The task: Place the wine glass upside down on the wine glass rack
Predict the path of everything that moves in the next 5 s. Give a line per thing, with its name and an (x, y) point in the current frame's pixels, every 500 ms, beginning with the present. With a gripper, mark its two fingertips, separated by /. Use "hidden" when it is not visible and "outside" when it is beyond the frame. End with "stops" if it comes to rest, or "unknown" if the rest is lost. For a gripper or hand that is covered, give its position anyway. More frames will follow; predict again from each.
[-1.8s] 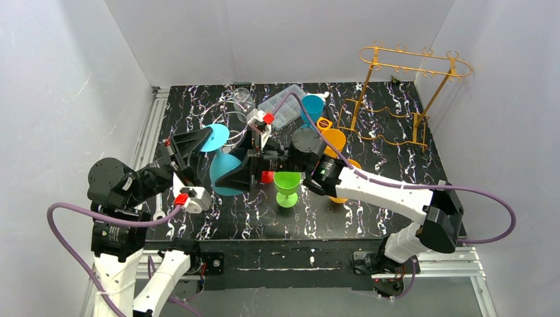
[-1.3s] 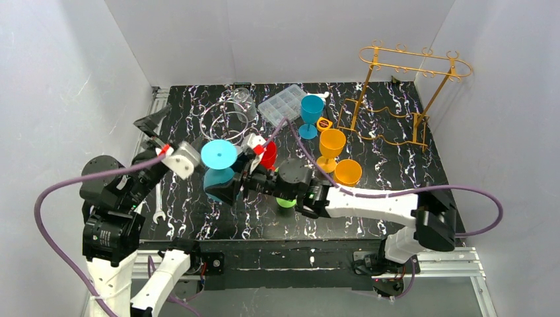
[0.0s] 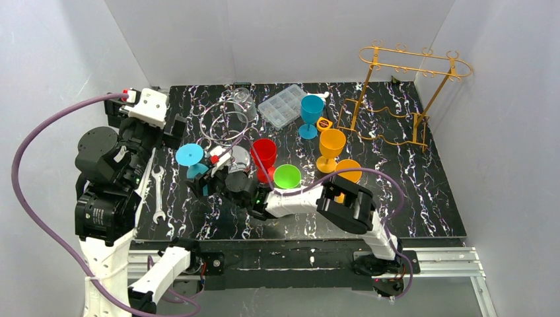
blue plastic wine glass: (195, 169) (198, 167) (202, 160) (204, 167) (211, 159) stops
robot's left gripper: (139, 99)/(178, 113) (143, 102)/(180, 117) (146, 103)/(182, 118) (149, 105)/(184, 121) (148, 106)/(184, 121) (148, 105)/(184, 121) (149, 105)/(184, 121) (151, 102)/(186, 118) (154, 102)/(190, 117) (158, 101)/(192, 112) (147, 95)/(182, 104)
robot's right gripper: (185, 179)/(202, 166) (189, 174)/(207, 162) (192, 168)/(210, 157) (197, 177)/(214, 164) (200, 169)/(218, 157) (205, 162)/(223, 151) (206, 163)/(228, 151) (204, 169)/(226, 154) (219, 172)/(243, 156) (223, 112)/(245, 98) (218, 130)/(239, 112)

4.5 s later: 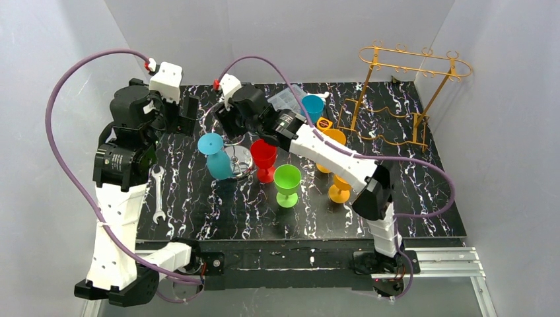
robot's left gripper: (156, 102)/(190, 112) (142, 92)/(177, 98) (150, 96)/(184, 101) (145, 98)/(180, 103) (148, 100)/(182, 106) (150, 104)/(183, 111) (148, 104)/(182, 111) (148, 105)/(182, 113) stops
robot's right gripper: (221, 126)/(235, 115) (227, 130)/(250, 114) (224, 114)/(244, 102) (220, 125)/(232, 117) (216, 123)/(227, 116) (217, 122)/(226, 116) (214, 122)/(225, 115) (223, 129)/(237, 119) (216, 116)/(228, 108) (224, 113)/(225, 112) (225, 111)/(225, 111)

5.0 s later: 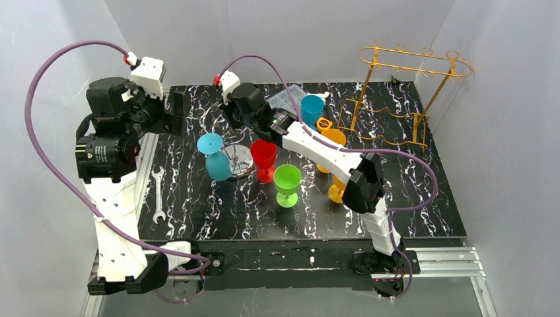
blue plastic wine glass: (215, 158) (217, 146) (218, 135) (219, 123) stops
silver round wire rack: (232, 139) (236, 130) (239, 121) (243, 113) stops
gold wire glass rack: (403, 95) (403, 95) (403, 95) (403, 95) (403, 95) (403, 95) (403, 95) (403, 95) (399, 94) (392, 94) (387, 94)
robot's left gripper: (150, 106)/(184, 115) (154, 111)/(187, 120) (161, 114)/(192, 123) (163, 113)/(194, 121) (163, 112)/(194, 120) (164, 114)/(194, 122) (170, 117)/(199, 125) (171, 121)/(201, 129) (174, 119)/(203, 127) (180, 114)/(207, 122) (179, 115)/(207, 123)
robot's right gripper: (224, 112)/(225, 112) (229, 99)/(230, 99) (239, 86)/(239, 85) (237, 82)/(244, 79) (244, 75)/(268, 67) (331, 70)/(356, 77) (372, 68)/(390, 81) (392, 61)/(402, 76) (381, 69)/(383, 71) (354, 72)/(355, 73) (320, 76)/(323, 78)

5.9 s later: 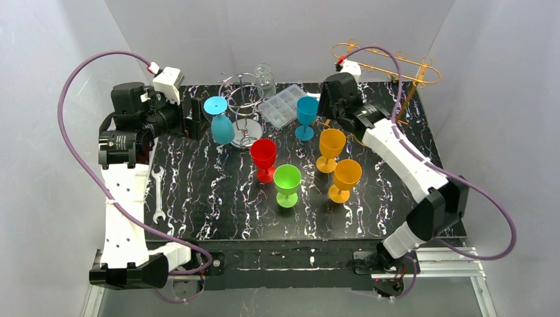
blue plastic wine glass: (306, 117) (306, 117) (301, 119) (298, 110) (296, 100) (287, 92) (276, 85) (262, 86) (258, 85) (266, 86) (264, 88)
robot's left gripper: (184, 116)/(210, 124) (184, 116)/(210, 123) (183, 111)/(210, 119) (183, 110)/(210, 118) (195, 102)/(218, 110) (228, 107)/(246, 114) (235, 103)/(248, 104) (240, 100)/(242, 100) (240, 97)/(241, 97) (236, 91)/(240, 91) (236, 88)/(236, 88)
robot's right gripper: (322, 106)/(337, 108) (311, 110)/(326, 112) (311, 110)/(314, 110) (314, 105)/(314, 105) (319, 92)/(319, 92) (312, 78)/(312, 78) (302, 73)/(302, 73) (287, 77)/(287, 77) (287, 75)/(287, 75) (299, 76)/(299, 76) (282, 87)/(301, 80)

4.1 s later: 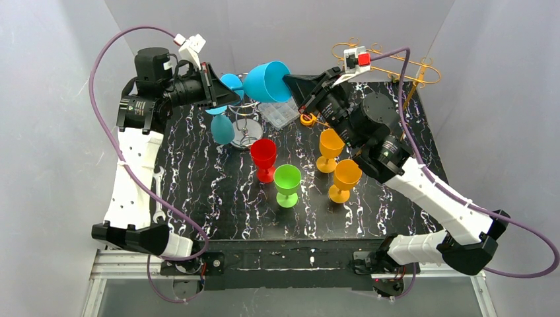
blue plastic wine glass: (258, 84) (268, 86) (263, 88) (260, 102) (254, 116) (250, 131) (246, 141) (239, 140) (242, 137) (291, 118) (339, 103)
robot's left gripper: (241, 98)/(241, 98) (234, 92)/(241, 91) (237, 89)/(237, 89) (228, 81)/(228, 81) (225, 83)/(225, 83) (228, 97)/(228, 97) (227, 109)/(227, 109) (225, 109)/(225, 109) (225, 108)/(225, 108) (218, 91)/(228, 118) (210, 63)/(229, 100)
robot's right gripper: (286, 76)/(286, 76) (300, 75)/(300, 75) (286, 82)/(300, 77) (292, 118)/(318, 106) (302, 126)/(331, 115) (293, 124)/(320, 108) (268, 132)/(286, 110) (250, 147)/(260, 126) (226, 161)/(235, 140) (226, 165)/(236, 145) (288, 123)/(312, 110)

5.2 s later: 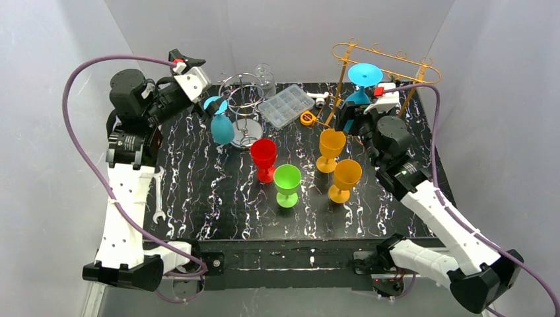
blue plastic wine glass: (359, 99) (352, 94) (346, 89) (339, 86) stops
robot's left gripper: (206, 63)/(228, 94) (213, 74)/(233, 98) (212, 74)/(233, 97) (212, 75)/(233, 98) (212, 75)/(233, 98) (212, 77)/(233, 101) (212, 78)/(232, 102) (212, 78)/(232, 102) (211, 81)/(232, 105) (210, 88)/(233, 104) (207, 90)/(231, 107)
robot's right gripper: (338, 107)/(364, 106) (342, 106)/(366, 107) (331, 98)/(353, 98) (323, 94)/(344, 95) (320, 92)/(341, 93) (321, 90)/(342, 91) (323, 91)/(344, 93) (323, 93)/(346, 95) (332, 93)/(357, 96) (351, 38)/(382, 43) (366, 50)/(392, 55)

